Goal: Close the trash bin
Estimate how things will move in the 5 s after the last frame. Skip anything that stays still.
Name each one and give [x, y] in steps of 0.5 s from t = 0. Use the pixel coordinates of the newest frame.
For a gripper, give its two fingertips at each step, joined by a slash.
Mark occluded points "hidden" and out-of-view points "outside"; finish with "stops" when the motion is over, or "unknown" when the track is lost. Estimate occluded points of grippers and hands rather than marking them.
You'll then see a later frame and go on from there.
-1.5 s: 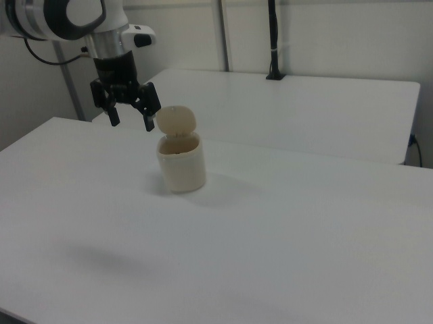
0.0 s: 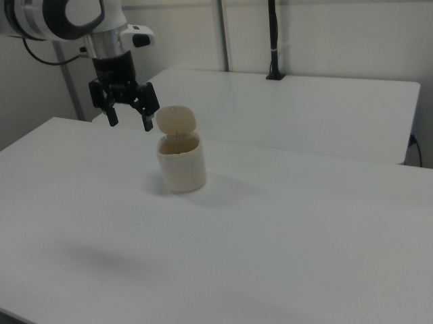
gripper: [149, 129]/[117, 125] [149, 129]/[117, 125] [149, 129]/[118, 125] [149, 129]/[118, 125] [149, 129]/[118, 125] [156, 122]/[126, 117] [161, 103]/[148, 92] [152, 82]/[152, 82] [163, 73]/[163, 73] [169, 89]/[169, 89] [176, 101]/[176, 100]

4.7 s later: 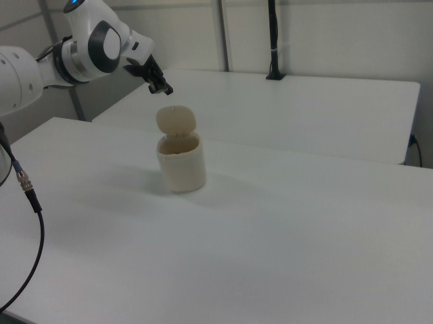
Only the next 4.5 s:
cream trash bin lid: [176, 121] [176, 121] [176, 122] [176, 127] [178, 133] [180, 140] [181, 144] stops
gripper: [171, 92]/[171, 92] [176, 104]/[176, 104] [175, 109]/[175, 109] [179, 115]/[179, 115] [183, 135]/[183, 134] [182, 148]/[182, 148] [180, 145]/[180, 145] [166, 120]/[166, 120] [135, 121]/[131, 117] [142, 124]/[123, 115]

